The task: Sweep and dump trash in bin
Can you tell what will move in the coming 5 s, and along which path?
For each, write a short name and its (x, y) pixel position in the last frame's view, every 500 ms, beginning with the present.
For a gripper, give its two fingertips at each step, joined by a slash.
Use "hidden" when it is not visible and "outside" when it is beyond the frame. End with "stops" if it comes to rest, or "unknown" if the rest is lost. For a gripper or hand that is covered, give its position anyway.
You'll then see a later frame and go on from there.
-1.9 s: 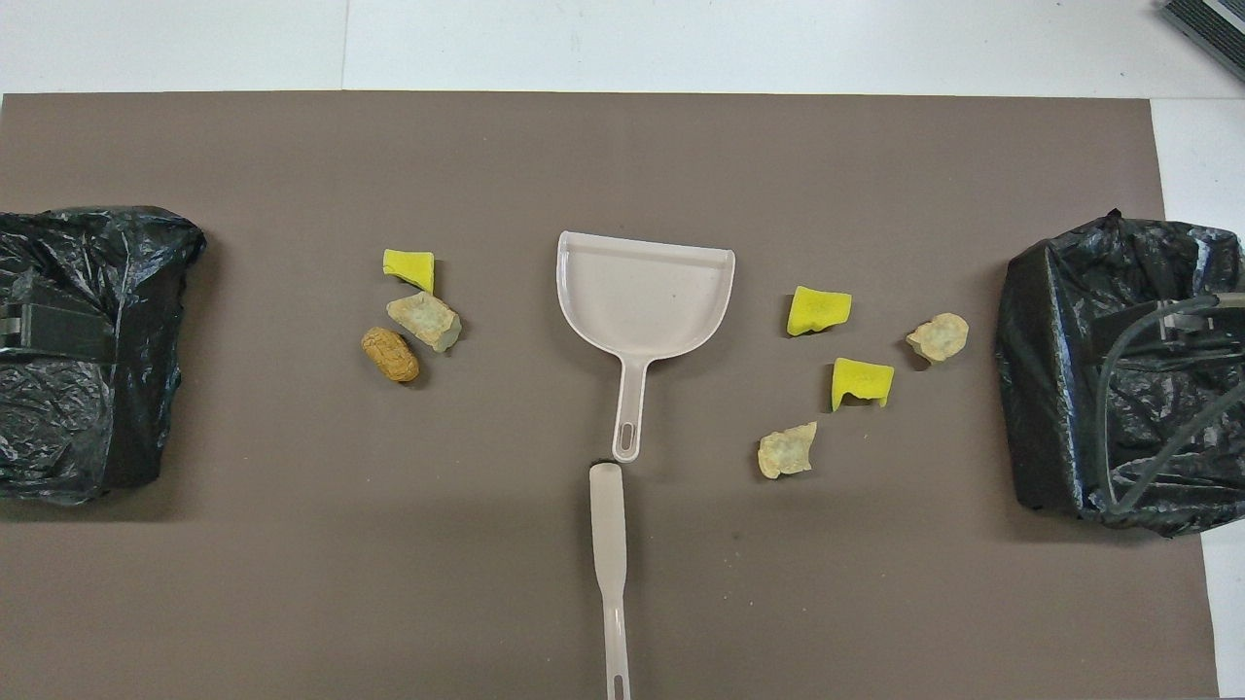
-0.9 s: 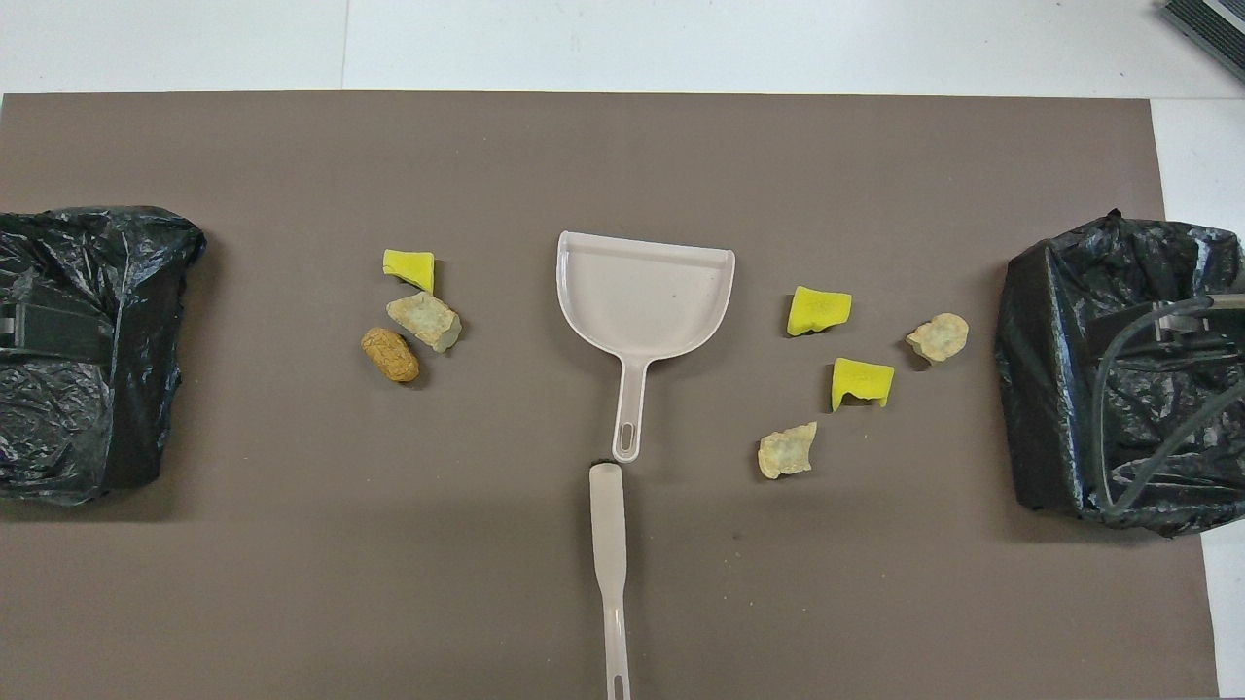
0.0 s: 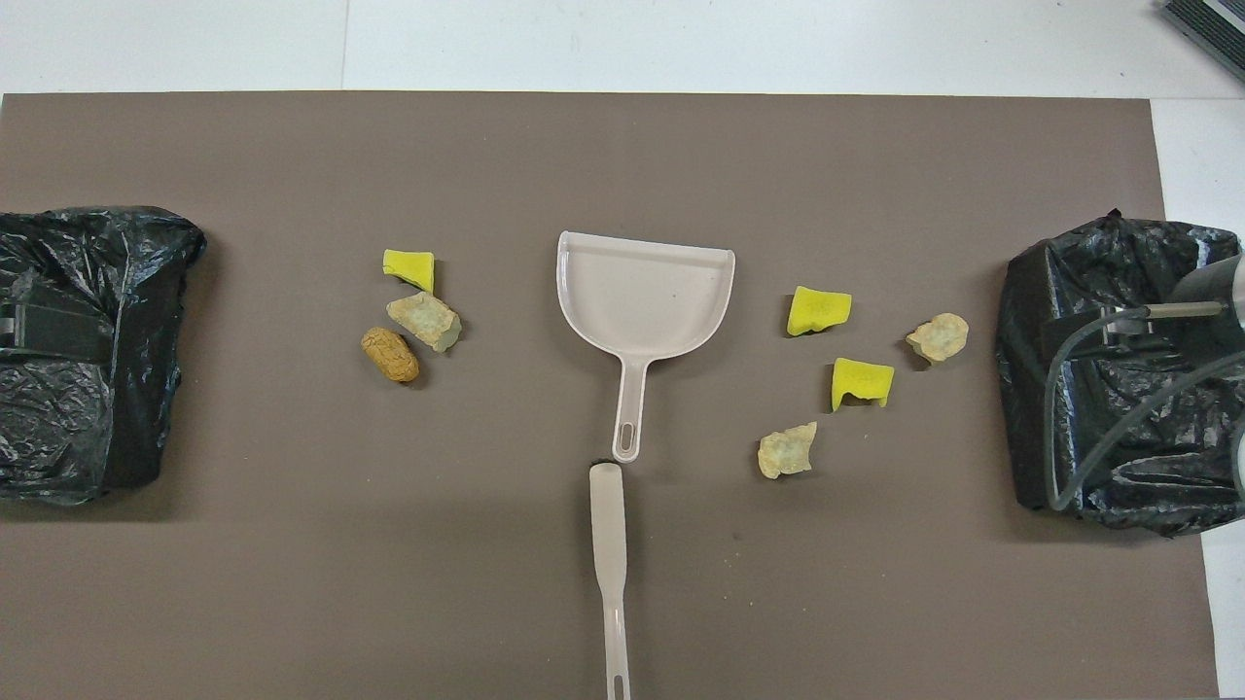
robot's left gripper: (90, 348)/outside (90, 348)/outside (90, 348)/outside (90, 348)/outside (102, 352)/outside (145, 433)/(30, 440) (289, 524)/(192, 515) (338, 552)/(247, 537) stops
robot's right gripper: (1150, 350)/(1045, 349) (1096, 338)/(995, 342) (1033, 313)/(937, 318) (893, 325)/(800, 316) (767, 331)/(678, 320) (704, 345)/(625, 333) (679, 387)/(605, 381) (672, 424)/(611, 421) (663, 428)/(605, 426) (655, 416)/(607, 414) (653, 404)/(629, 404)

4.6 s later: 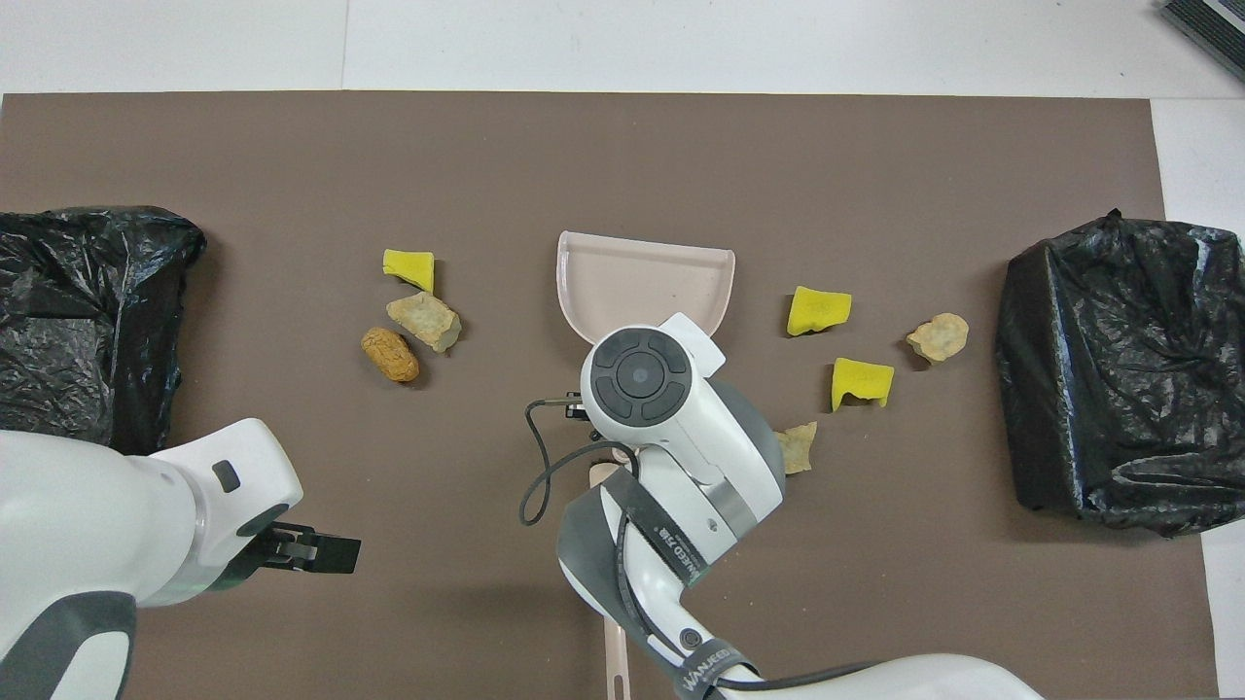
beige dustpan: (644, 309) (639, 304) (654, 289) (677, 323) (700, 361) (719, 381) (724, 385) (715, 385) (682, 380) (646, 372) (635, 368)
beige hand brush: (611, 574) (611, 574) (611, 574) (611, 574) (611, 574) (611, 574) (613, 571) (563, 535) (399, 434) (316, 329) (339, 310)
robot's left gripper: (339, 547)/(247, 532) (340, 545)/(249, 530) (429, 532)/(337, 529) (591, 581)/(507, 579) (644, 601)/(568, 598) (660, 648)/(585, 647) (631, 643)/(608, 644) (586, 610)/(565, 612) (417, 499)/(394, 505) (297, 395)/(274, 397) (340, 369)/(319, 369)
robot's right gripper: (656, 412)/(611, 411) (654, 404)/(630, 404) (720, 377)/(697, 388) (790, 372)/(776, 393) (830, 368)/(825, 392) (851, 367)/(851, 392) (851, 364)/(852, 389) (842, 361)/(843, 386) (798, 356)/(800, 381) (760, 344)/(761, 368) (749, 345)/(751, 369)

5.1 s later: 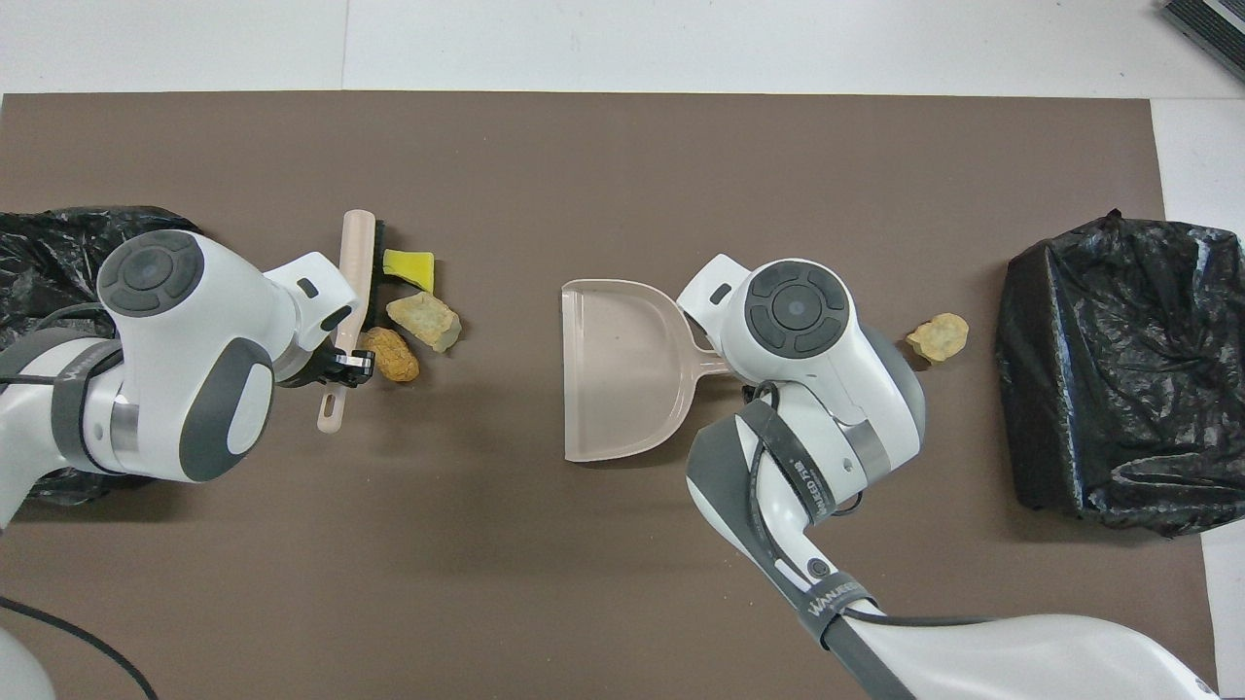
beige dustpan: (634, 367) (634, 367) (634, 367) (634, 367) (634, 367) (634, 367) (631, 370) (622, 373) (617, 373) (625, 366) (659, 357)
beige hand brush: (350, 311) (418, 346) (494, 384) (549, 430) (442, 419) (389, 439) (405, 452) (510, 451) (558, 449) (545, 433) (494, 426)
small yellow sponge piece: (410, 266) (470, 291) (545, 309) (603, 337) (603, 333) (603, 332) (600, 334) (600, 335) (624, 331) (643, 323) (673, 311)
large beige food chunk: (424, 321) (476, 332) (547, 344) (603, 380) (599, 376) (599, 375) (596, 377) (600, 380) (629, 380) (646, 371) (677, 357)
orange-brown nugget: (389, 354) (422, 381) hidden (420, 393) hidden hidden (455, 386) (540, 371) (586, 365) (594, 360) (620, 354)
robot's left gripper: (347, 373)/(327, 373) (417, 407)/(397, 406) (498, 447)/(477, 445) (553, 495)/(531, 493) (458, 481)/(435, 484) (322, 493)/(300, 500) (421, 517)/(400, 520) (526, 509)/(507, 512) (591, 514)/(572, 516) (572, 498)/(552, 500) (498, 491)/(476, 492)
robot's right gripper: (749, 345)/(751, 369) (749, 347)/(750, 371) (750, 348)/(751, 372) (750, 349)/(751, 372) (750, 350)/(751, 373) (750, 350)/(751, 374) (750, 351)/(751, 374) (740, 355)/(741, 379) (735, 358)/(735, 382) (741, 353)/(742, 377) (778, 339)/(778, 364)

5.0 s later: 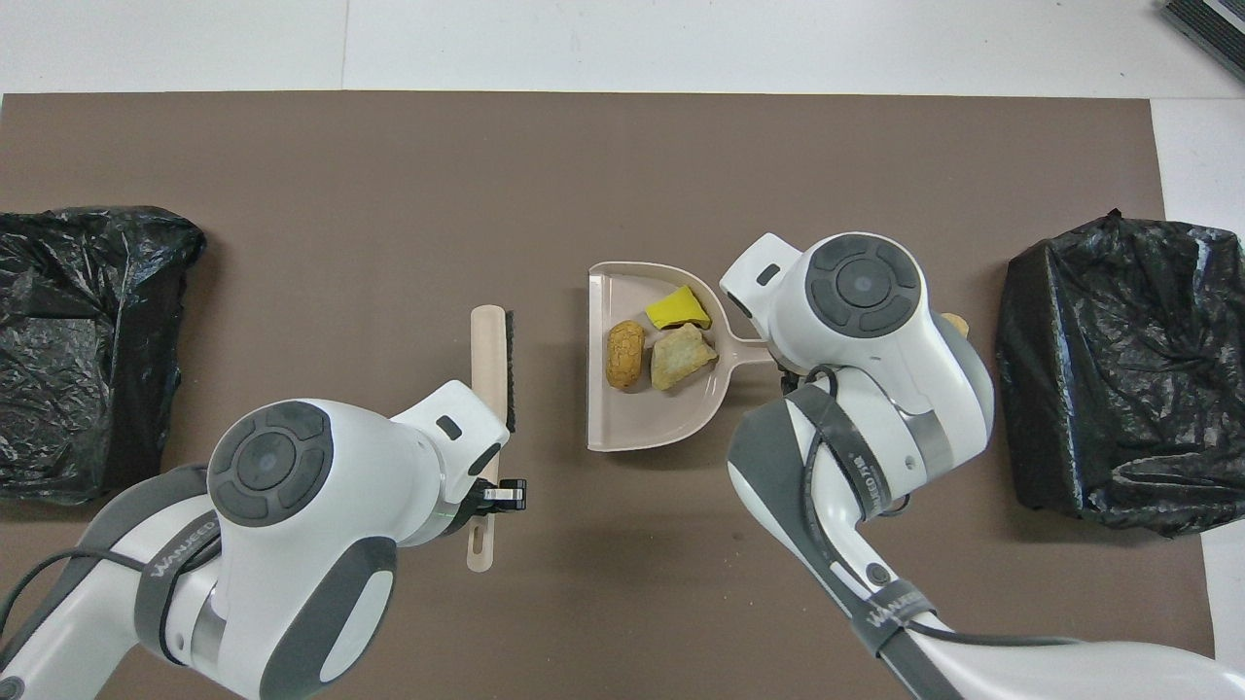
beige dustpan: (663, 356) (768, 325) (906, 289) (1052, 306) (1156, 329) (1231, 338) (1243, 365) (1243, 394) (1243, 399) (1243, 400) (1221, 385)
beige hand brush: (488, 426) (534, 507) (602, 540) (613, 536) stops
small yellow sponge piece: (677, 309) (775, 274) (910, 238) (1052, 255) (1160, 281) (1235, 292) (1241, 318) (1217, 336) (1184, 332) stops
large beige food chunk: (681, 356) (784, 322) (917, 290) (1060, 311) (1167, 334) (1237, 346) (1239, 372) (1194, 384) (1132, 371) stops
orange-brown nugget: (624, 354) (722, 324) (853, 287) (993, 306) (1096, 327) (1174, 334) (1186, 361) (1141, 393) (1097, 400) stops
robot's left gripper: (496, 494)/(474, 495) (541, 577)/(519, 577) (616, 607)/(594, 608) (630, 601)/(609, 603) (646, 594)/(592, 599) (589, 498)/(516, 518) (458, 414)/(384, 437) (345, 400)/(267, 406) (272, 376)/(188, 381) (178, 359)/(79, 367) (131, 345)/(25, 355)
robot's right gripper: (786, 337)/(786, 362) (900, 293)/(904, 319) (1056, 264)/(1059, 293) (1221, 284)/(1223, 313) outside outside outside outside outside outside outside

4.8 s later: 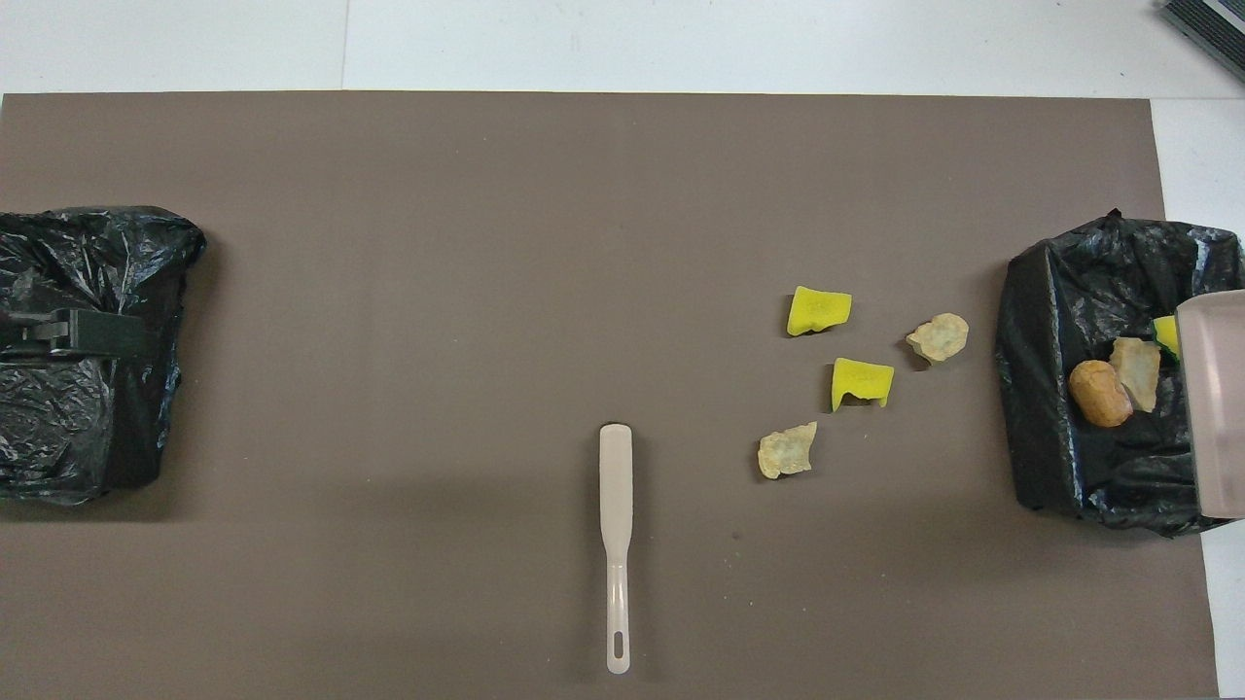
beige dustpan: (1243, 402) (1174, 351) (1066, 299) (952, 265) (817, 255) (702, 253) (646, 253) stops
robot's left gripper: (140, 342)/(35, 353) (153, 354)/(36, 352) (143, 308)/(26, 313) (149, 310)/(35, 320) (144, 311)/(29, 321) (150, 315)/(36, 319) (152, 300)/(39, 304) (152, 286)/(41, 292) (196, 260)/(88, 261) (361, 239)/(267, 225) (551, 256)/(466, 250)
robot's right gripper: outside outside (1233, 377)/(1210, 400) (1061, 379)/(1032, 392) (878, 364)/(849, 370) (713, 363)/(687, 363) (651, 348)/(627, 347) (668, 346)/(611, 341) (699, 375)/(619, 369) (671, 492)/(593, 485) (675, 586)/(598, 585)

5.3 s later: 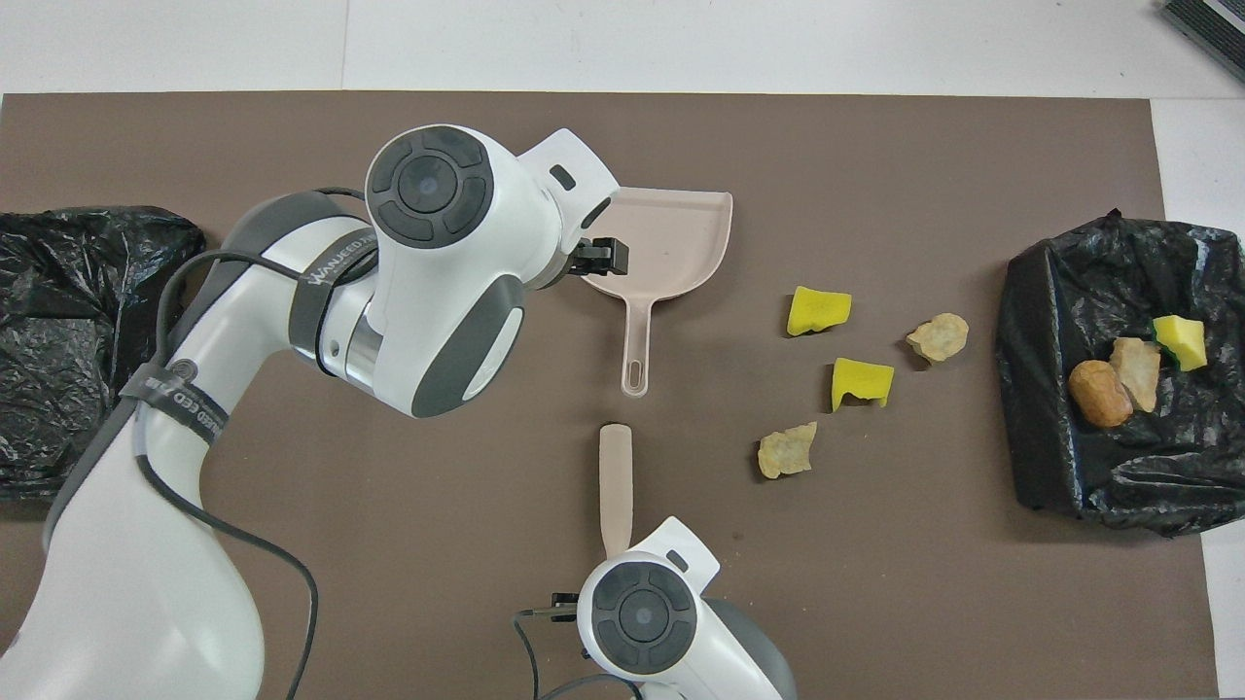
beige dustpan: (644, 257) (644, 257) (644, 257) (639, 255) (606, 241) (551, 213) (524, 244) (510, 306) (546, 374) (560, 391) (568, 393)
beige hand brush: (617, 537) (619, 537) (620, 537) (675, 527) (775, 497) (898, 435) (970, 387) (942, 382) (865, 394) (871, 388) (918, 373)
yellow sponge piece: (817, 309) (817, 309) (817, 309) (817, 309) (817, 309) (817, 309) (817, 309) (804, 313) (780, 321) (762, 328) (759, 329)
notched yellow sponge piece: (860, 381) (860, 381) (860, 381) (860, 381) (860, 381) (860, 381) (860, 381) (842, 386) (807, 396) (764, 406) (741, 404)
small beige food chunk: (938, 338) (938, 338) (938, 338) (938, 338) (938, 338) (938, 338) (942, 340) (915, 347) (854, 356) (809, 364) (794, 366)
robot's left gripper: (596, 259)/(515, 256) (646, 291)/(571, 293) (661, 324)/(590, 325) (645, 334)/(616, 335) (605, 322)/(582, 320) (514, 293)/(491, 285) (417, 298)/(401, 279) (401, 345)/(396, 320) (438, 409)/(434, 385) (453, 421)/(448, 397) (469, 430)/(461, 408)
robot's right gripper: (656, 604)/(586, 603) (648, 594)/(591, 592) (630, 589)/(609, 587) (678, 585)/(657, 580) (775, 559)/(753, 554) (910, 490)/(887, 489) (1018, 422)/(996, 424) (995, 421)/(974, 425) (896, 443)/(877, 446) (886, 437)/(865, 440) (923, 430)/(904, 433)

